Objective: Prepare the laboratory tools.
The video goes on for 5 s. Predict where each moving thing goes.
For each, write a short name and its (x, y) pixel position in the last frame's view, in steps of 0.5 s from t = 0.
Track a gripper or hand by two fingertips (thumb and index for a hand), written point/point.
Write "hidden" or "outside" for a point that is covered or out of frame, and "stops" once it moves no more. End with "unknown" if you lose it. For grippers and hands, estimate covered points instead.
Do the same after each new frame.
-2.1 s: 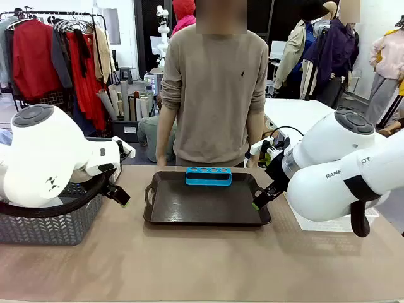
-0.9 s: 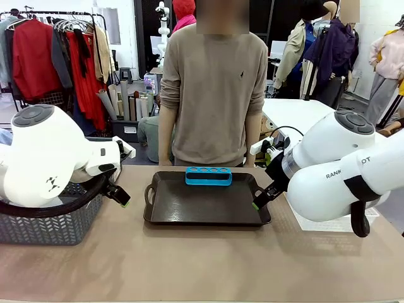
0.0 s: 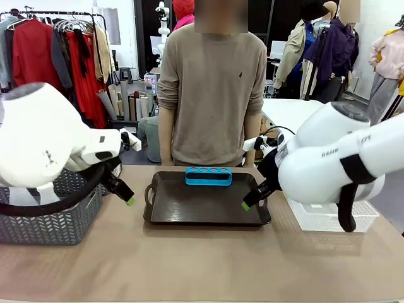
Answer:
yellow test tube with blue cap: hidden (316, 189) (316, 189) (316, 189) (316, 189) (316, 189) (316, 189) (316, 189) (316, 189) (316, 189) (308, 177)
hand on the right: (246, 174)/(249, 181) (246, 174)/(249, 181) (246, 174)/(249, 181) (246, 174)/(249, 181) (246, 174)/(249, 181) (247, 174)/(250, 181) (247, 174)/(250, 181) (247, 174)/(250, 180) (264, 164)/(267, 170) (307, 167)/(318, 168) (305, 175)/(316, 177)
robot's left gripper: (132, 204)/(114, 189) (123, 170)/(106, 162) (116, 149)/(100, 140) (114, 149)/(98, 140) (87, 114)/(72, 106) (83, 97)/(68, 89) (63, 83)/(48, 76) stops
robot's right gripper: (263, 199)/(243, 210) (264, 174)/(247, 182) (282, 147)/(265, 154) (279, 148)/(264, 156) (306, 123)/(294, 130) (318, 97)/(305, 100) (326, 89)/(317, 91) (331, 89)/(323, 91) stops

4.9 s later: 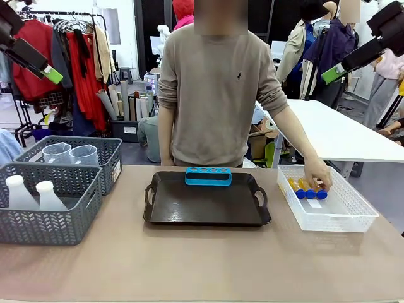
yellow test tube with blue cap: (317, 189) (275, 132) (222, 42) hidden hidden hidden hidden (226, 72) (225, 158) (224, 167) (223, 169)
hand on the right: (312, 187)/(324, 189) (274, 127)/(282, 129) (225, 36)/(225, 29) outside outside outside outside (231, 65)/(229, 57) (229, 152)/(227, 145) (227, 160)/(223, 154) (245, 157)/(247, 159)
robot's left gripper: (61, 85)/(47, 77) (61, 85)/(47, 77) (58, 88)/(43, 80) (62, 117)/(46, 104) (63, 131)/(41, 118) (63, 131)/(41, 118) (70, 156)/(48, 146) (81, 160)/(57, 153) (87, 163)/(62, 158) (90, 168)/(65, 164) (91, 169)/(69, 165)

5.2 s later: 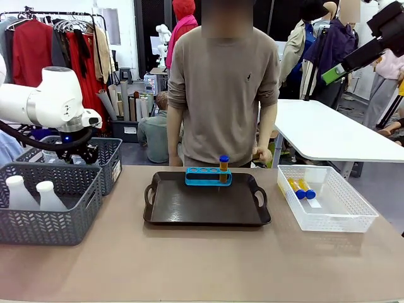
clear plastic measuring cup: (83, 160) (84, 160) (83, 160) (81, 153) (77, 141) (70, 129) (65, 120) (75, 110) (93, 81) (97, 72) (102, 63)
yellow test tube with blue cap: (306, 188) (306, 188) (306, 188) (309, 183) (304, 155) (256, 72) (218, 6) hidden hidden hidden (211, 86)
hand on the left: (180, 170)/(176, 177) (180, 170)/(177, 176) (177, 171)/(173, 177) (173, 172)/(169, 178) (172, 172)/(168, 179) stops
hand on the right: (254, 154)/(259, 160) (264, 157)/(271, 162) (287, 162)/(296, 166) (306, 181)/(318, 184) (302, 153)/(314, 153) (258, 69)/(263, 68) (223, 2)/(222, 0) outside outside outside (217, 76)/(215, 66)
robot's left gripper: (89, 169)/(72, 166) (82, 167)/(76, 166) (80, 167)/(76, 167) (77, 160)/(73, 159) (69, 142)/(65, 141) (58, 125)/(55, 124) (51, 121)/(48, 120) (57, 119)/(54, 118) (69, 79)/(69, 79) (59, 42)/(60, 42) (62, 41)/(64, 40)

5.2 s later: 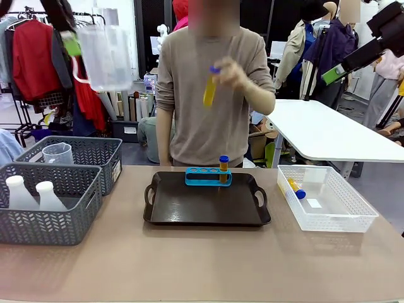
clear plastic measuring cup: (104, 59) (149, 113) (169, 136) (136, 105) (135, 104) (149, 113) (168, 127) (198, 153) (208, 160) (221, 174) (227, 185)
yellow test tube with blue cap: (211, 86) (211, 146) (213, 161) (214, 169) (214, 169) (214, 169) (214, 169) (214, 169) (214, 169) (214, 169) hidden
yellow test tube with blue cap: (297, 188) (297, 188) (297, 188) (297, 188) (297, 188) (297, 188) (297, 188) (297, 188) (300, 189) (294, 147) (248, 89)
hand on the left: (169, 174)/(165, 180) (170, 174)/(167, 180) (172, 174)/(169, 180) (175, 172)/(172, 179) (181, 170)/(177, 177) (179, 171)/(175, 177) (176, 172)/(172, 178) (173, 172)/(170, 178) stops
hand on the right: (217, 76)/(215, 66) (215, 138)/(212, 131) (217, 153)/(212, 148) (218, 162)/(213, 158) (256, 162)/(263, 168) (254, 166)/(260, 172) (256, 168)/(261, 174) (287, 166)/(295, 170) (298, 183)/(309, 188) (292, 144)/(303, 145) (251, 84)/(252, 77)
robot's left gripper: (79, 59)/(80, 59) (129, 116)/(131, 115) (147, 136)/(148, 134) (116, 109)/(117, 107) (115, 106)/(116, 105) (115, 107)/(116, 106) (149, 129)/(149, 128) (180, 154)/(180, 151) (191, 161)/(191, 159) (200, 171)/(199, 169) (213, 189)/(213, 186)

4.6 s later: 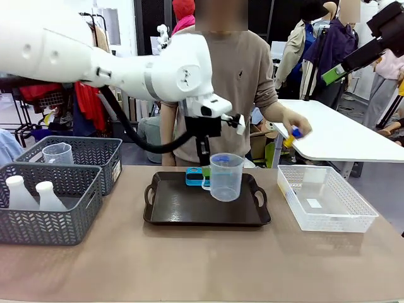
clear plastic measuring cup: (224, 177) (228, 186) stops
yellow test tube with blue cap: (292, 137) (238, 78) hidden hidden hidden hidden hidden (212, 40) (204, 124) (204, 153) (204, 166)
hand on the right: (290, 133)/(300, 133) (241, 71)/(240, 63) outside outside outside outside outside (217, 32)/(217, 23) (209, 116)/(206, 109) (208, 144)/(202, 141) (224, 150)/(223, 150)
robot's left gripper: (205, 176)/(205, 174) (213, 189)/(212, 186) (213, 190)/(213, 187) (214, 190)/(212, 183) (215, 185)/(211, 170) (211, 177)/(207, 162) (212, 179)/(207, 165) (160, 137)/(152, 123) (114, 119)/(93, 107) (77, 126)/(43, 117) (57, 158)/(25, 151)

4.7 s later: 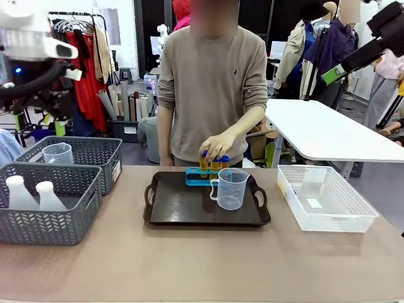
white conical flask: (52, 205) (52, 205) (52, 205) (52, 205) (52, 205) (52, 205) (52, 205) (52, 205) (49, 193) (41, 157) (34, 113)
yellow test tube with blue cap: (287, 189) (287, 189) (287, 189) (287, 189) (287, 189) (287, 189) (287, 189) (293, 188) (275, 140) hidden hidden
hand on the left: (171, 173)/(167, 179) (174, 172)/(170, 178) (177, 171)/(174, 178) (181, 171)/(177, 177) (177, 171)/(173, 178) (172, 172)/(169, 178) (172, 172)/(168, 178) (173, 172)/(169, 178) (173, 172)/(169, 178) (172, 172)/(168, 179) (170, 173)/(166, 180)
hand on the right: (207, 156)/(200, 153) (236, 146)/(238, 148) (253, 146)/(260, 152) (254, 162)/(259, 168) (251, 170)/(255, 176) (252, 168)/(258, 173) (276, 172)/(284, 176) (292, 181)/(303, 186) (273, 137)/(283, 138) outside outside
robot's left gripper: (62, 138)/(27, 131) (58, 170)/(27, 164) (60, 175)/(29, 169) (59, 175)/(28, 171) (58, 184)/(26, 180) (58, 192)/(26, 189) (53, 196)/(33, 194) (51, 196)/(37, 195) (50, 187)/(37, 186) (36, 148)/(21, 146) (29, 97)/(17, 94)

